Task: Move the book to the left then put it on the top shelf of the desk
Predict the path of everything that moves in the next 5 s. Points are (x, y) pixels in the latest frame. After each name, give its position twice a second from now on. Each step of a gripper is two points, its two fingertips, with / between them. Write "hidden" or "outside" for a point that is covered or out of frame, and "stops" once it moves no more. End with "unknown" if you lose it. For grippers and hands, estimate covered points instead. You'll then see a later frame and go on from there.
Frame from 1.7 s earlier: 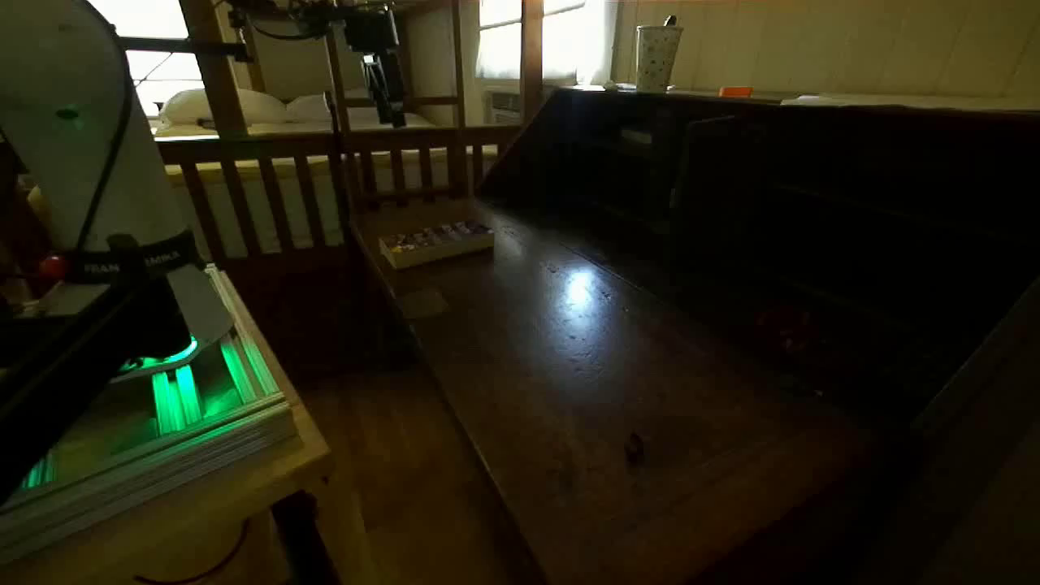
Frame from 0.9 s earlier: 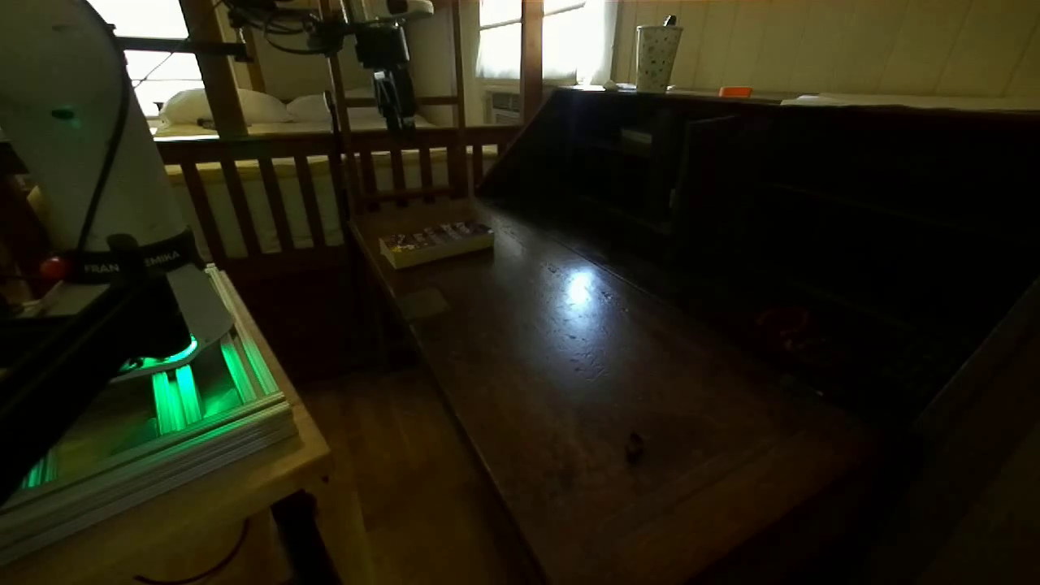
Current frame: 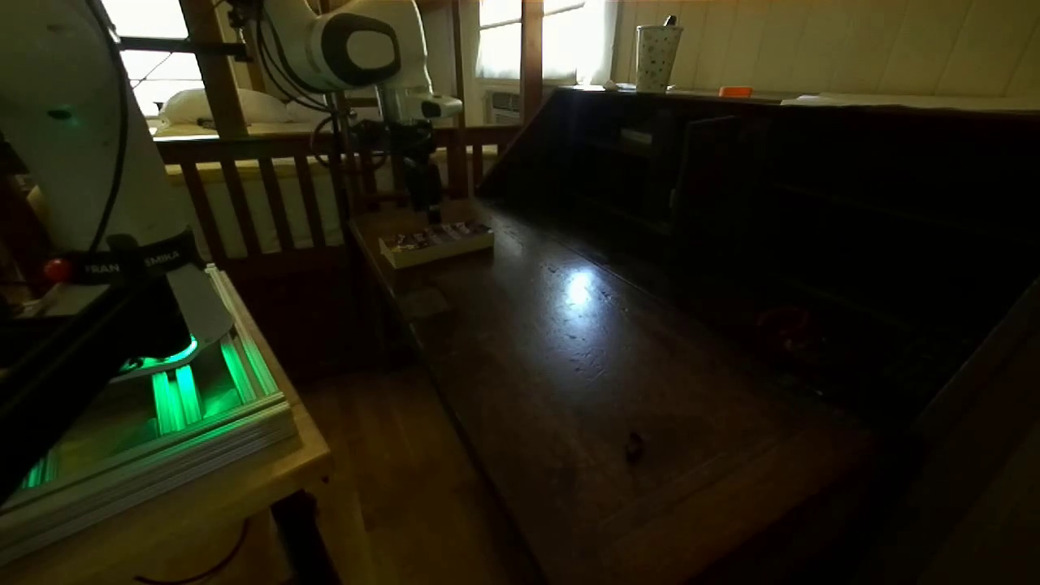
gripper: (436, 222)/(420, 211) (431, 238)/(418, 224) (426, 239)/(415, 223) (418, 223)/(403, 206) (436, 214)/(418, 203) (464, 179)/(440, 177) (449, 190)/(424, 188) (448, 209)/(423, 204) (451, 213)/(425, 208) (454, 231)/(429, 226) (449, 239)/(421, 231)

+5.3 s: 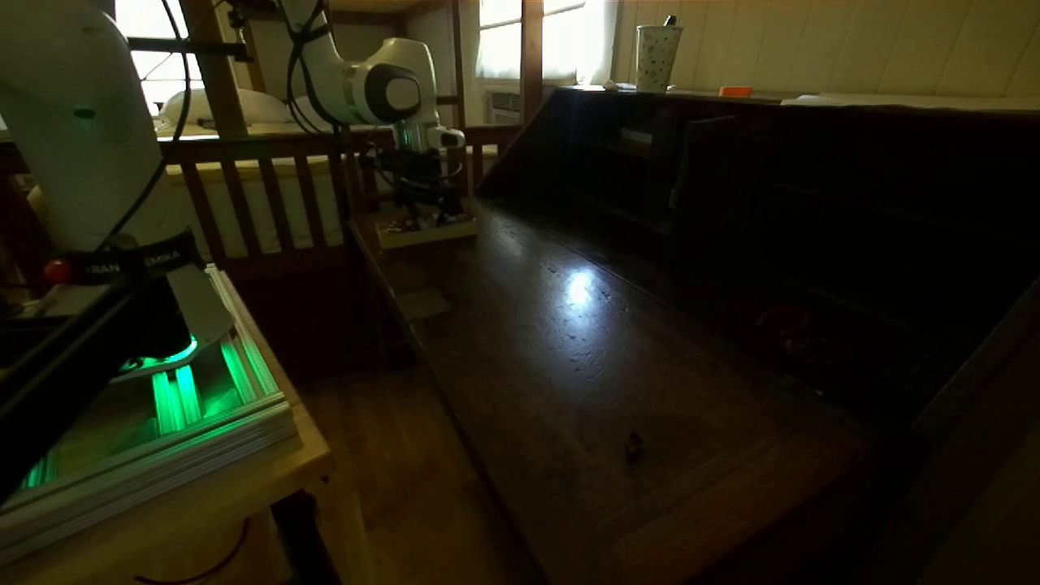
paperback book: (426, 228) (419, 219) (416, 214) (413, 208) stops
gripper: (445, 234)/(417, 227) (439, 226)/(409, 220) (439, 213)/(410, 209) (436, 209)/(409, 205) (429, 206)/(402, 202) (430, 206)/(402, 202) (429, 194)/(401, 191) (408, 161)/(384, 163) (396, 153)/(375, 159) (397, 153)/(376, 158) (389, 150)/(372, 159)

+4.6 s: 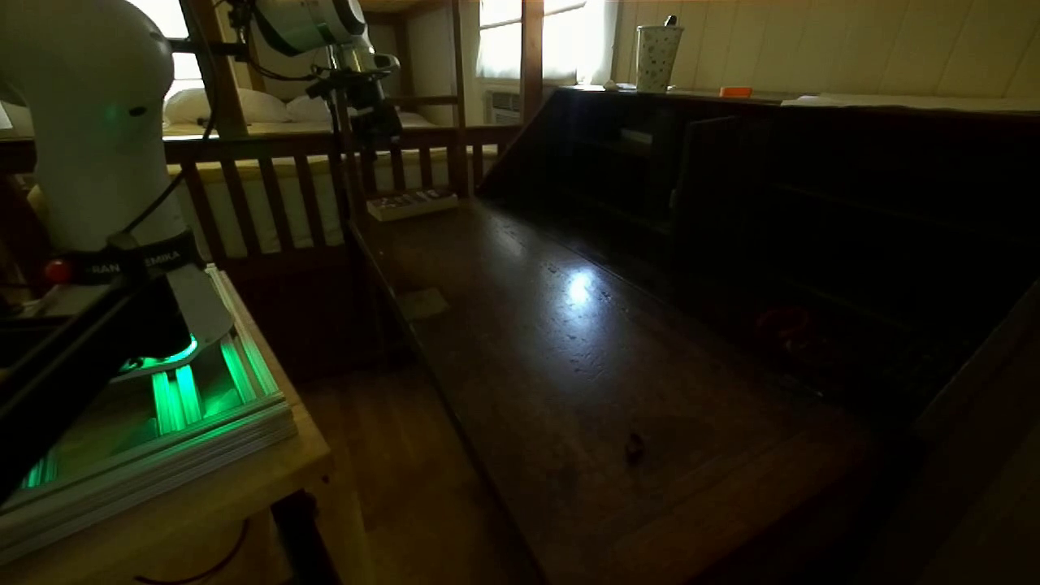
paperback book: (411, 203) (411, 203) (411, 203) (411, 203) (411, 203) (411, 203) (411, 203) (411, 200) (411, 197) (414, 192) (421, 172)
gripper: (397, 153)/(376, 158) (386, 148)/(370, 159) (391, 157)/(379, 168) (408, 172)/(398, 185) (418, 182)/(411, 198) (422, 189)/(418, 204) (423, 189)/(419, 205) (422, 193)/(420, 205) (423, 189)/(422, 197) (425, 180)/(424, 188) (433, 157)/(433, 165)

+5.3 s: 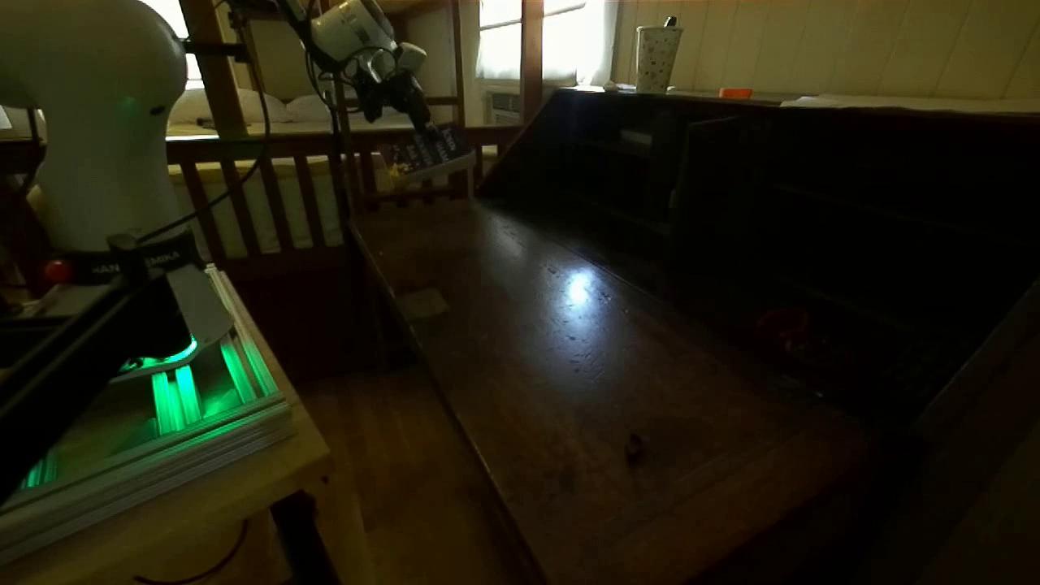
paperback book: (427, 156) (451, 81) (457, 26) (494, 21) (532, 16) (567, 12) (570, 23) (578, 41) (588, 53) (598, 61) (604, 68)
gripper: (438, 137)/(440, 145) (460, 58)/(463, 71) (465, 7)/(470, 25) (486, 17)/(490, 33) outside/(548, 6) outside/(573, 4) outside/(573, 9) (580, 31)/(578, 45) (576, 38)/(574, 52) (600, 51)/(597, 65) (592, 49)/(586, 68)

